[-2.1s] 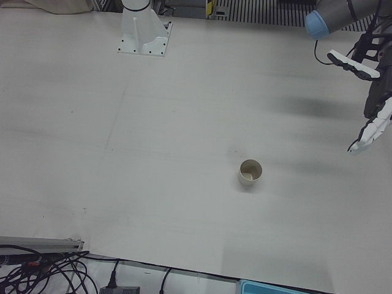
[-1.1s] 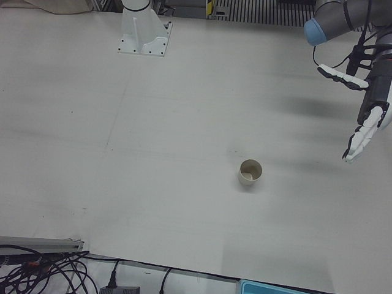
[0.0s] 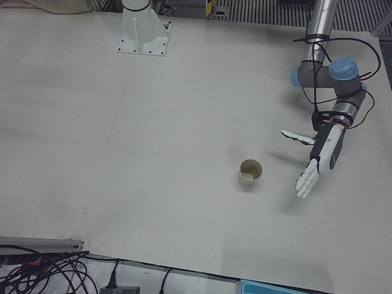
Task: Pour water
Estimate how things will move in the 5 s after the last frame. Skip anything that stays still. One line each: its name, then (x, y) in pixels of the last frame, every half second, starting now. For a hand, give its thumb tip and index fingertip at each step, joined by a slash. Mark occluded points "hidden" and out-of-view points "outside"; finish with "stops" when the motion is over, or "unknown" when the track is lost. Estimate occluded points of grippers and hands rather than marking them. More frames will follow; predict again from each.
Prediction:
beige cup: (250, 172) (250, 172) (250, 172) (250, 172) (249, 172) (248, 171) (247, 170) (243, 168) (230, 162) (227, 159) (223, 156)
right robot hand: (282, 132)/(297, 189) (268, 138)/(279, 194) (254, 144)/(260, 200) (245, 148)/(248, 199) (242, 149)/(242, 193) (240, 152)/(238, 187) (238, 156)/(237, 183) (234, 159)/(234, 179) (220, 153)/(220, 174) (215, 150)/(217, 171) (211, 147)/(213, 168)

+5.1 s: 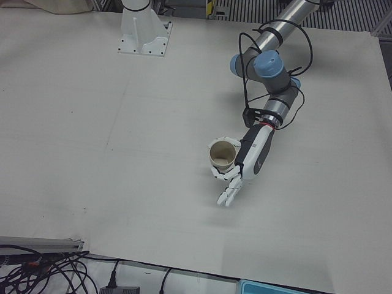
beige cup: (222, 156) (223, 156) (225, 157) (226, 157) (208, 153) (189, 149) (157, 143) (112, 133) (83, 127) (70, 125) (57, 122)
right robot hand: (209, 146)/(212, 168) (210, 146)/(213, 168) (212, 147)/(214, 169) (213, 148)/(215, 170) (197, 142)/(197, 165) (181, 136)/(178, 161) (152, 129)/(146, 154) (111, 121)/(102, 145) (84, 115)/(72, 140) (72, 113)/(59, 139) (60, 111)/(46, 137)

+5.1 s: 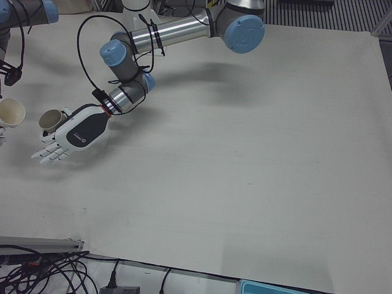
beige cup: (53, 122) (97, 139) (141, 156) (185, 173) (222, 178) (244, 181) (246, 181) (248, 181) (250, 183) stops
right robot hand: (57, 111)/(42, 137) (98, 127)/(87, 153) (138, 143)/(131, 169) (179, 159)/(175, 185) (213, 167)/(213, 189) (232, 169)/(236, 197) (234, 164)/(241, 208) (238, 159)/(250, 219) (256, 161)/(276, 227) (273, 162)/(301, 235) (280, 158)/(313, 238)

